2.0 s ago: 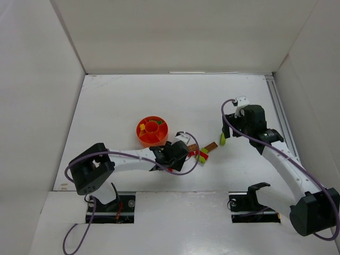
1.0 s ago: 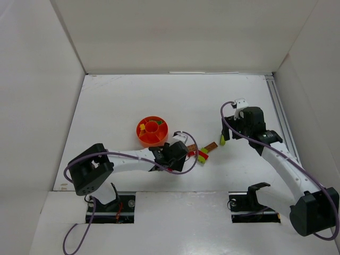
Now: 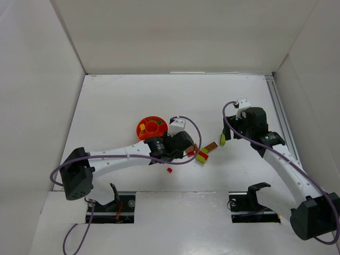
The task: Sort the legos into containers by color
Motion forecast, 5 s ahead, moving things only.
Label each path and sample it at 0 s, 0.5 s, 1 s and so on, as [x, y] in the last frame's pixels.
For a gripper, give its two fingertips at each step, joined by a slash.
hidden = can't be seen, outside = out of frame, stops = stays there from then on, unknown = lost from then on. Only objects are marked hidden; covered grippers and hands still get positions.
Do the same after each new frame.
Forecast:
robot's left gripper: [172, 148]/[178, 150] [147, 133]/[155, 132] [144, 137]/[154, 136] [145, 139]/[164, 138] [163, 169]/[179, 174] [167, 170]/[176, 173] [170, 169]/[174, 170] [162, 147]/[165, 147] [150, 134]/[154, 133] [148, 137]/[155, 136] [147, 137]/[166, 135]
robot's right gripper: [223, 131]/[239, 126] [224, 131]/[240, 127] [225, 132]/[240, 128] [224, 133]/[239, 128] [219, 134]/[235, 127] [219, 134]/[235, 127] [218, 134]/[234, 127] [218, 134]/[234, 127] [218, 132]/[233, 126] [217, 132]/[232, 125] [211, 136]/[226, 126]

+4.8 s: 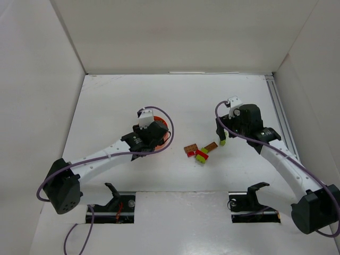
small red lego: [191, 154] [191, 154] [191, 154] hidden hidden [180, 160] [180, 160] hidden hidden hidden hidden
robot's left gripper: [146, 138]/[158, 136] [165, 141]/[182, 144] [180, 155]/[193, 160] [187, 154]/[195, 158] [189, 151]/[195, 155] [185, 150]/[190, 152] [164, 144]/[173, 145] [173, 157]/[182, 160] [180, 157]/[182, 158] [161, 131]/[163, 131] [151, 132]/[154, 132]
robot's right gripper: [216, 131]/[232, 124] [213, 137]/[228, 129] [226, 133]/[244, 128] stops

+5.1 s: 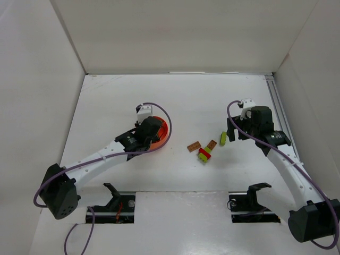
small lime green lego: [207, 150] [207, 150] [207, 150] hidden [205, 149] [202, 150] [201, 150] [200, 139] [197, 132] [194, 134] [193, 128]
long red lego: [205, 154] [205, 154] [205, 154] [205, 154] [204, 153] [201, 154] [199, 155] [197, 144] [194, 138] [191, 139] [194, 144]
lime green lego brick: [203, 158] [203, 158] [203, 158] [203, 158] [203, 158] [200, 159] [198, 159] [196, 149] [193, 143] [190, 144] [191, 149]
robot's left gripper: [151, 133]/[155, 132] [144, 136]/[155, 134] [149, 130]/[168, 131] [156, 133]/[174, 137] [157, 133]/[175, 138] [158, 134]/[175, 138] [158, 136]/[175, 140] [171, 140]/[183, 151] [182, 137]/[191, 151] [185, 134]/[193, 148] [190, 142]/[191, 146]
robot's right gripper: [227, 133]/[244, 128] [227, 133]/[244, 128] [205, 143]/[218, 135] [202, 151]/[212, 144] [202, 156]/[210, 150] [202, 154]/[205, 151] [201, 154]/[203, 151] [199, 140]/[202, 137] [198, 136]/[199, 134] [195, 137]/[196, 135] [193, 130]/[194, 127]

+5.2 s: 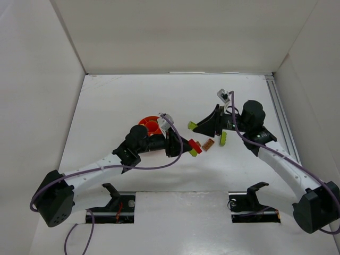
small lime green lego: [192, 126] [190, 117] [170, 124] [162, 128] [161, 130] [161, 137] [161, 137] [161, 137] [161, 137] hidden hidden
long red lego: [195, 146] [185, 145] hidden hidden hidden hidden hidden [177, 148] [179, 151] [180, 149] [182, 143]
lime green lego brick: [192, 151] [183, 150] [158, 140] [150, 139] [149, 138] [152, 139] [164, 145] [175, 154] [177, 157] [177, 154] [178, 148]
robot's left gripper: [190, 143]/[192, 146] [181, 142]/[183, 145] [150, 134]/[154, 135] [142, 133]/[146, 133] [141, 133]/[145, 133] [141, 133]/[145, 133] [160, 138]/[163, 141] [173, 147]/[175, 152] [174, 148]/[176, 153] [174, 147]/[176, 155] [167, 136]/[175, 158]
robot's right gripper: [193, 129]/[194, 126] [192, 122]/[195, 119] [171, 127]/[175, 123] [165, 131]/[169, 126] [163, 132]/[167, 126] [163, 133]/[169, 123] [178, 146]/[176, 128] [181, 156]/[176, 139] [181, 160]/[176, 147] [180, 157]/[176, 150] [182, 147]/[180, 141]

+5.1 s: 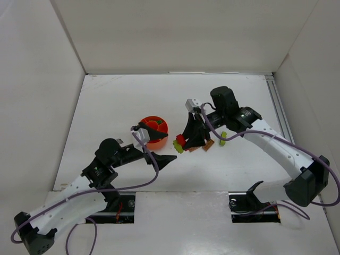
long red lego: [182, 142] [182, 140] [183, 137] [188, 131] [186, 126] [171, 125] hidden hidden hidden hidden hidden
lime green lego brick: [178, 147] [178, 145] [174, 142] [162, 139] [149, 134] hidden hidden hidden hidden hidden hidden
robot's left gripper: [168, 134]/[177, 155] [177, 135]/[182, 147] [179, 139]/[181, 145] [161, 136]/[164, 140] [145, 132]/[151, 131] [140, 130]/[145, 129] [132, 130]/[137, 128] [128, 129]/[134, 127] stops
robot's right gripper: [182, 147]/[179, 140] [182, 146]/[179, 140] [181, 145]/[179, 138] [187, 135]/[186, 129] [186, 129]/[187, 124] [167, 128]/[169, 122] [150, 130]/[153, 125] [148, 129]/[152, 124] stops

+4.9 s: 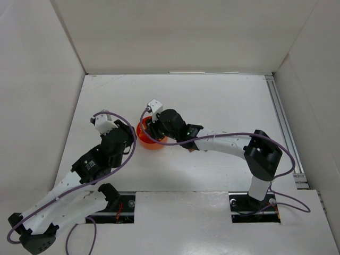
robot's left gripper: [126, 130]/[131, 127] [126, 130]/[131, 127] [125, 130]/[131, 127] [130, 129]/[135, 127] [147, 123]/[153, 122] [155, 111]/[160, 110] [153, 110]/[158, 109] [153, 110]/[158, 109] [157, 111]/[163, 111] [158, 114]/[164, 113] [156, 114]/[162, 114]
robot's right gripper: [146, 129]/[151, 125] [145, 131]/[152, 125] [146, 132]/[151, 128] [152, 118]/[160, 111] [178, 123]/[197, 113] [199, 123]/[217, 117] [205, 122]/[223, 117] [208, 122]/[226, 117] [211, 121]/[229, 117] [211, 123]/[230, 119] [213, 123]/[231, 118]

